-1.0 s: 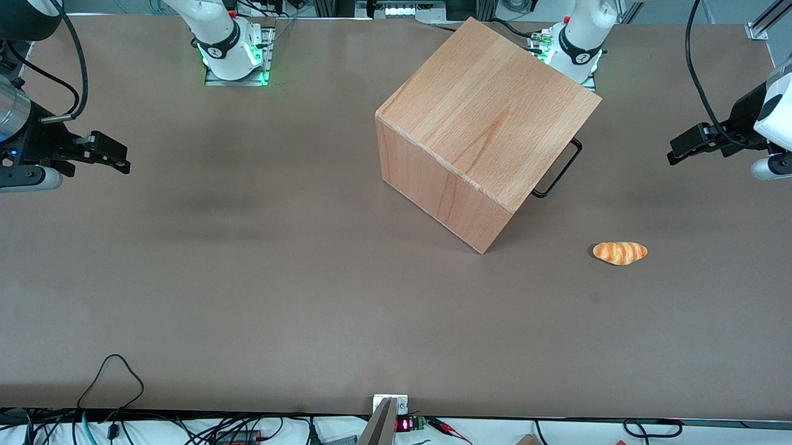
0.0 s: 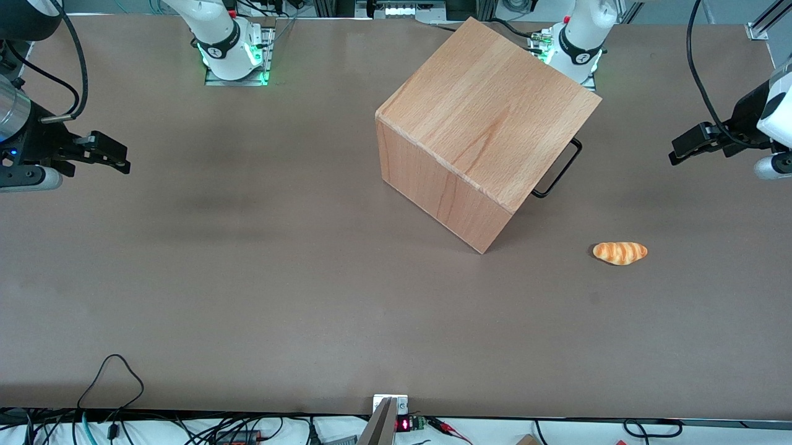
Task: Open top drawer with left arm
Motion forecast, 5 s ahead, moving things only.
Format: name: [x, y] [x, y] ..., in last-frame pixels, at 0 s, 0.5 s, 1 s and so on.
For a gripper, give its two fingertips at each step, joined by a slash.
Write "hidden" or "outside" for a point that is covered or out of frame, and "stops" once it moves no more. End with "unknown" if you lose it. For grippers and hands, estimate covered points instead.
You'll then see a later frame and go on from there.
wooden drawer with black handle: [497, 140] [497, 140] [497, 140] [497, 140] [497, 140] [497, 140] [511, 148] [556, 178] [597, 205] stops
right gripper: [669, 159]/[672, 145] [669, 159]/[672, 145] [637, 179]/[638, 165] [597, 172]/[601, 159] [570, 167]/[576, 152] [562, 166]/[568, 152] [570, 178]/[576, 166] [614, 208]/[619, 196] [668, 218]/[675, 204] [690, 193]/[698, 177] [708, 171]/[717, 154]

